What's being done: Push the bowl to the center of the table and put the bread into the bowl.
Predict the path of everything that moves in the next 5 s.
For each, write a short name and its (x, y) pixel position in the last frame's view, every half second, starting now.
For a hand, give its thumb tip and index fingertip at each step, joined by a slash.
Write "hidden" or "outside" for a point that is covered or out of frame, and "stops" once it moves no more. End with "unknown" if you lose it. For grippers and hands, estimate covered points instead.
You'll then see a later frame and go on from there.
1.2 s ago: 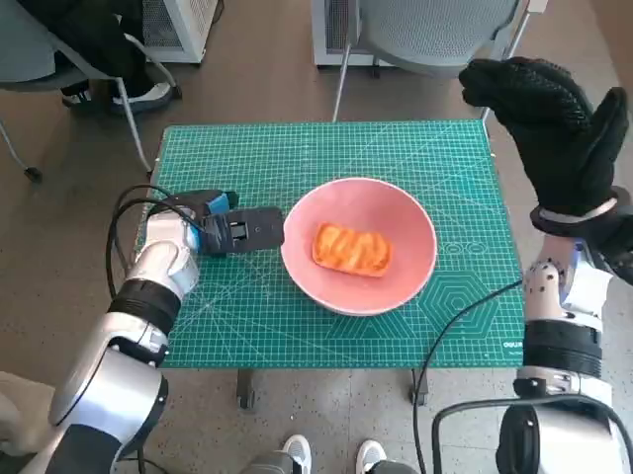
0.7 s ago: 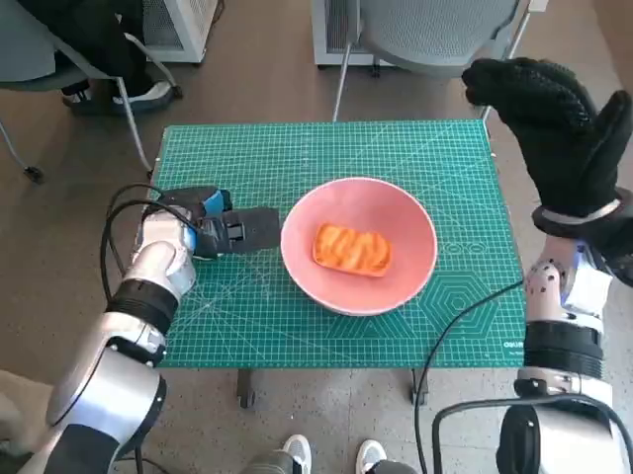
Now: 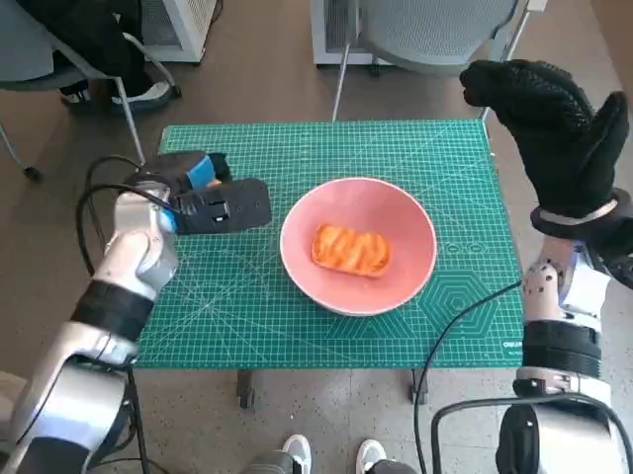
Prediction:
round bread bun: (203, 183) (239, 192) (275, 201) (311, 214) (346, 229) (361, 228) (375, 217) stops
left robot hand: (211, 200)/(228, 178) (240, 215)/(265, 179) (269, 229)/(303, 180) (301, 243)/(341, 193) (336, 257)/(378, 215) (351, 256)/(397, 208) (357, 236)/(394, 171) (346, 218)/(372, 138) (315, 191)/(330, 93) (230, 133)/(236, 8) (195, 118)/(218, 2)
right robot hand: (617, 94)/(464, 76) (614, 95)/(461, 77) (611, 95)/(457, 78) (611, 98)/(458, 80) (614, 101)/(461, 84) (616, 103)/(463, 84) (611, 100)/(461, 82) (605, 92)/(455, 75) (606, 81)/(453, 64) (630, 59)/(463, 36) (631, 42)/(461, 15)

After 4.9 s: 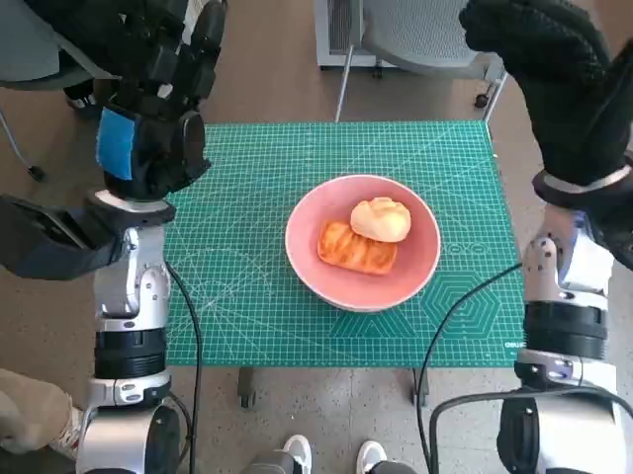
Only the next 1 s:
right robot hand: (631, 43)/(463, 16) (627, 36)/(456, 12) (621, 33)/(446, 10)

